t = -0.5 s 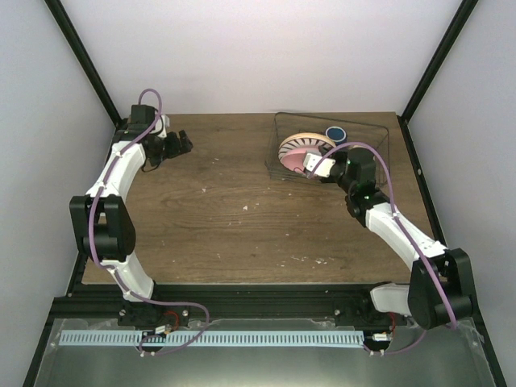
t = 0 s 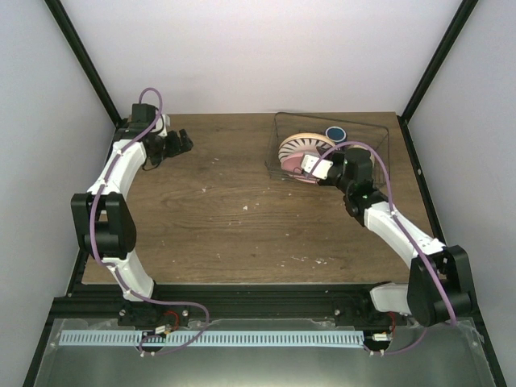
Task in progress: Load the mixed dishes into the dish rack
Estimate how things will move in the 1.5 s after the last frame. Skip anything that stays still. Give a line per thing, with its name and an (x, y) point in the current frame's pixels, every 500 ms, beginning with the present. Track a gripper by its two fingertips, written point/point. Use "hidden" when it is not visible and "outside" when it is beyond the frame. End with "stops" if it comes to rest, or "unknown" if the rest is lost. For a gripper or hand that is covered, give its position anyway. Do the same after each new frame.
robot's left gripper: (168, 154)/(192, 144) (174, 154)/(197, 144) (176, 150)/(199, 140) (165, 144)/(189, 135)
robot's right gripper: (313, 158)/(318, 148) (307, 149)/(325, 121) (322, 99)/(354, 86) (368, 116)/(397, 125)

